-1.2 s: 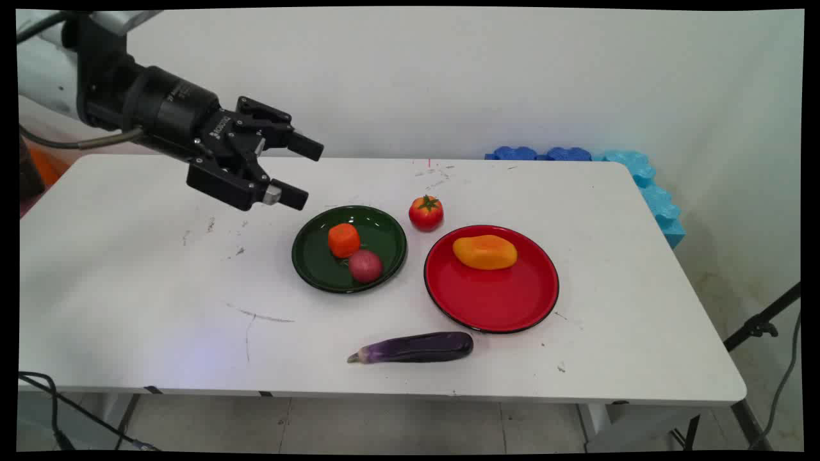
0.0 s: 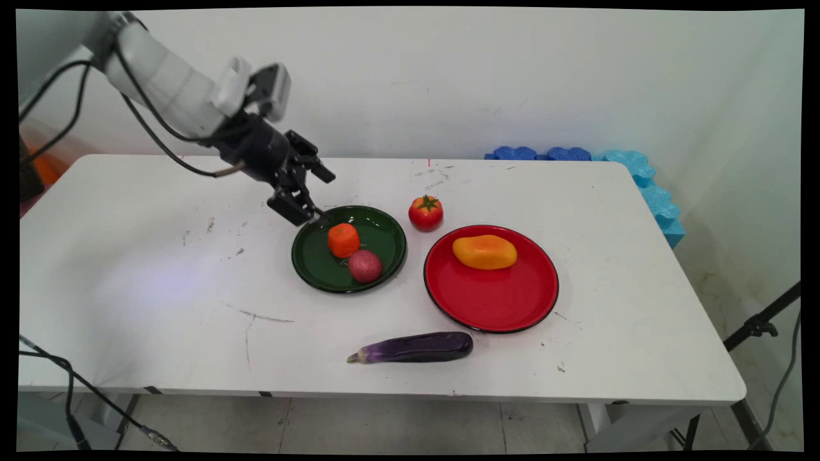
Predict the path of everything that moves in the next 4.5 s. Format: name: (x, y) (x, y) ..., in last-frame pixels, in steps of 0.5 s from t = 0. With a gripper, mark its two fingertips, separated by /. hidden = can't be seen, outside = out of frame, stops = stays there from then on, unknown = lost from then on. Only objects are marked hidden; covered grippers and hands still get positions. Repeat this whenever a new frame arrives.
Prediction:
orange fruit: (343, 239) (343, 239) (343, 239) (344, 239) (346, 239) (356, 232) (370, 223) (372, 257) (377, 285) (386, 298)
black robot gripper: (320, 219)/(333, 178) (328, 238)/(334, 198) (332, 251)/(346, 215) (340, 251)/(350, 220) (348, 249)/(353, 223) (360, 241)/(363, 217) (374, 232)/(375, 206) (375, 267)/(378, 241) (381, 296)/(381, 268) (390, 309)/(388, 280)

